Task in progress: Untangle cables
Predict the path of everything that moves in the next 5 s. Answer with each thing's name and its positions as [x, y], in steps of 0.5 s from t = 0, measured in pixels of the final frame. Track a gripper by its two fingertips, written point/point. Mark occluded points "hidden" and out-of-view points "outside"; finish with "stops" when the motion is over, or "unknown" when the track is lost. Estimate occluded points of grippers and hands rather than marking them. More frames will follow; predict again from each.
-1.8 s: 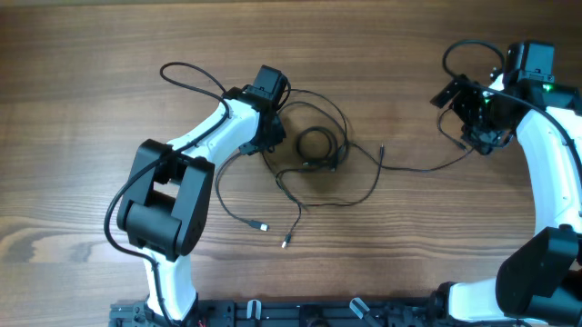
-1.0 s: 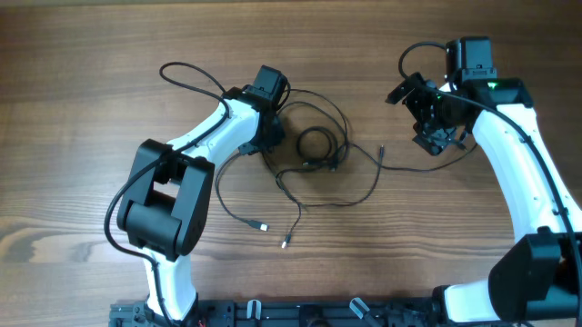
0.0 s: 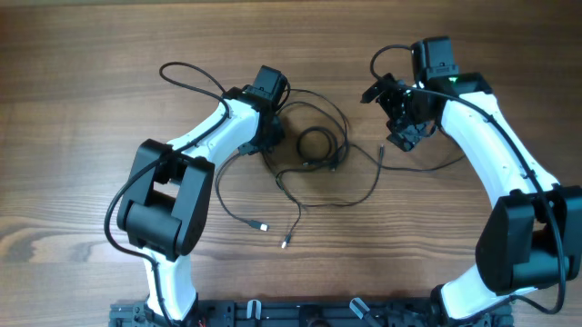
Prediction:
long black USB cable: [275, 153] [275, 153] [276, 153] [281, 153] [285, 154] [289, 152] stops
looped black USB cable: [321, 162] [321, 162] [328, 162] [346, 163] [364, 163] [415, 154] [418, 152] [396, 158] [399, 162] stops
thin black cable: [365, 160] [365, 160] [369, 159] [379, 157] [389, 156] [442, 130] [441, 134] [391, 122] [420, 126] [433, 141] [433, 141]
robot's left gripper: [257, 144]/[266, 140] [257, 144]/[266, 141] [257, 144]/[266, 141] [256, 144]/[266, 141] [256, 144]/[266, 140] [256, 144]/[267, 140] [232, 145]/[233, 144] [208, 152]/[232, 122] [297, 139]/[320, 124] [365, 139]/[388, 113] [384, 144]/[402, 107]
robot's right gripper: [363, 101]/[388, 135] [354, 118]/[376, 153] [346, 141]/[361, 172] [355, 143]/[364, 171] [350, 156]/[350, 157] [500, 100]/[501, 100] [455, 89]/[456, 89] [367, 101]/[367, 101] [474, 114]/[474, 115] [459, 125]/[459, 125] [458, 129]/[459, 129]

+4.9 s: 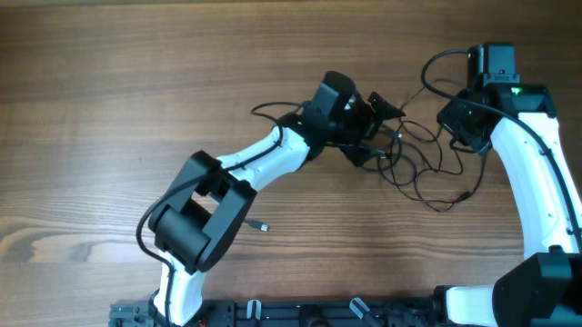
long black USB cable: [290, 151] [290, 151] [290, 151] [280, 153] [260, 154] [253, 154] [253, 154] [253, 154] [253, 154] [253, 154] [262, 156]
looped black USB cable: [402, 165] [402, 165] [402, 165] [335, 158] [307, 155] [298, 154] [300, 154] [301, 154] [302, 152] [301, 137] [303, 131]
thin black cable: [433, 141] [433, 141] [433, 141] [426, 123] hidden [562, 158] [575, 165] stops
robot's left gripper: [382, 148]/[403, 113] [404, 138]/[413, 109] [414, 126]/[414, 126] [258, 159]/[258, 159] [195, 162]/[195, 162] [195, 161]/[195, 161] [205, 159]/[205, 159] [210, 158]/[210, 158] [212, 145]/[212, 145] [240, 75]/[240, 75] [257, 85]/[257, 85]
robot's right gripper: [459, 128]/[459, 129] [457, 129]/[457, 129] [451, 130]/[451, 130] [464, 111]/[464, 112] outside outside outside outside outside [384, 109]/[419, 93] [309, 133]/[319, 86]

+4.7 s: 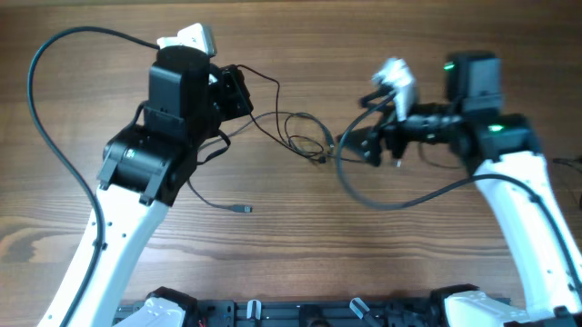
long black USB cable: [253, 154] [268, 156] [268, 156] [269, 156] [275, 151] [293, 138] [325, 134] [355, 136] [355, 136] [341, 135] [328, 133]
looped black USB cable: [300, 132] [305, 130] [305, 127] [317, 125] [361, 107] [428, 76] [481, 77] [529, 90] [533, 86] [497, 92] [462, 99]
robot's left gripper: [239, 74]/[239, 74] [269, 92]/[269, 92] [267, 77]/[267, 77] [230, 95]/[231, 95] [186, 131]/[226, 99] [239, 138]/[255, 127] [250, 144]/[250, 144] [238, 158]/[238, 158] [228, 166]/[228, 166] [209, 172]/[209, 172] [213, 157]/[234, 125]
robot's right gripper: [335, 140]/[354, 105] [306, 143]/[308, 95] [256, 159]/[263, 122] [271, 124]/[271, 123] [378, 47]/[378, 47] [425, 7]/[425, 7] outside outside outside outside [479, 6]/[480, 6]

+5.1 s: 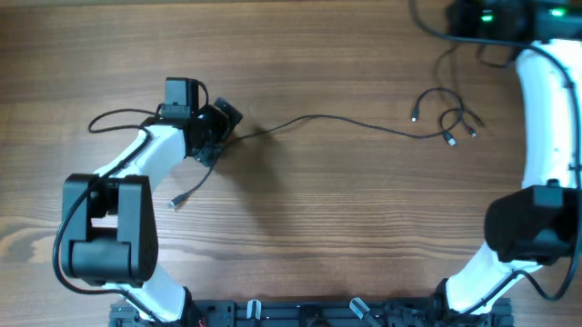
looped black USB cable: [455, 100] [457, 101] [459, 102] [460, 92] [462, 80] [471, 55] [531, 110] [497, 98] [447, 102] [432, 96] [440, 98]
robot's left gripper: [221, 152]/[243, 121] [299, 130]/[337, 132] [354, 98]/[374, 120] [374, 105]/[374, 105] [373, 119]/[373, 119] [369, 124]/[369, 124] [369, 124]/[369, 124] [350, 142]/[350, 142] [263, 160]/[263, 160] [264, 119]/[304, 129] [262, 127]/[302, 135]
robot's right gripper: [441, 12]/[442, 12] [424, 24]/[424, 24] [467, 39]/[467, 39] [464, 48]/[465, 48] [464, 47]/[465, 47] outside outside outside [415, 63]/[458, 73] [376, 134]/[401, 166] [340, 143]/[340, 143]

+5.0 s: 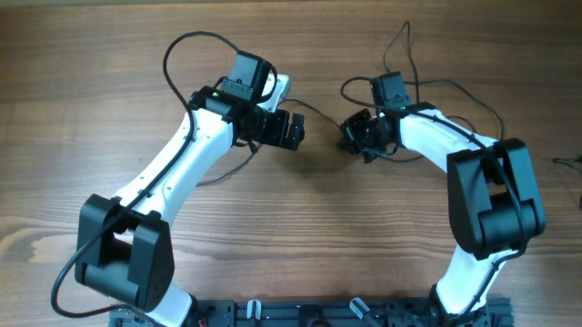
long black USB cable: [324, 138] [324, 138] [324, 138] [324, 138] [324, 138] [321, 136] [318, 134] [314, 134] [309, 134] [306, 132] [305, 131]
robot's left gripper: [262, 127]/[302, 135] [250, 130]/[289, 119] [274, 132]/[315, 127] [263, 122]/[305, 117] [261, 124]/[304, 119] [259, 129]/[302, 124] [260, 127]/[303, 122] [263, 133]/[305, 128] [277, 139]/[318, 129] [295, 134]/[329, 124] [308, 123]/[336, 114]
robot's right gripper: [340, 143]/[340, 143] [347, 108]/[374, 128] [436, 131]/[455, 145] [433, 156]/[450, 168] [434, 158]/[436, 160] [409, 139]/[418, 150] [399, 144]/[411, 152] [389, 144]/[389, 145] [385, 135]/[393, 140] [396, 140]/[409, 148] [401, 142]/[416, 152]

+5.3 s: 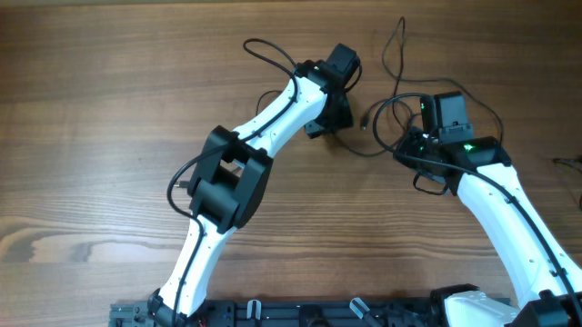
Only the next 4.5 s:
long black USB cable: [304, 131] [304, 131] [296, 130] [285, 131] [270, 136] [256, 129] [160, 148] [158, 154] [235, 141] [239, 144]
looped black USB cable: [431, 96] [431, 96] [422, 101] [413, 106] [403, 110] [421, 111] [464, 118] [477, 118] [464, 111] [464, 111]
robot's left gripper: [323, 131]/[344, 125] [329, 131]/[329, 131] [309, 103]/[309, 103] [303, 86]/[303, 86] [296, 85]/[296, 85] [265, 74]/[265, 74] [116, 97]/[116, 97] [152, 91]/[152, 91] [221, 89]/[221, 89] [225, 88]/[226, 88]
robot's right gripper: [402, 148]/[416, 156] [402, 152]/[417, 160] [392, 130]/[420, 145] [363, 124]/[390, 139] [345, 112]/[365, 123] [361, 113]/[361, 113] [488, 118]/[489, 118] [451, 81]/[451, 82] [482, 83]/[510, 87] [479, 103]/[519, 112]

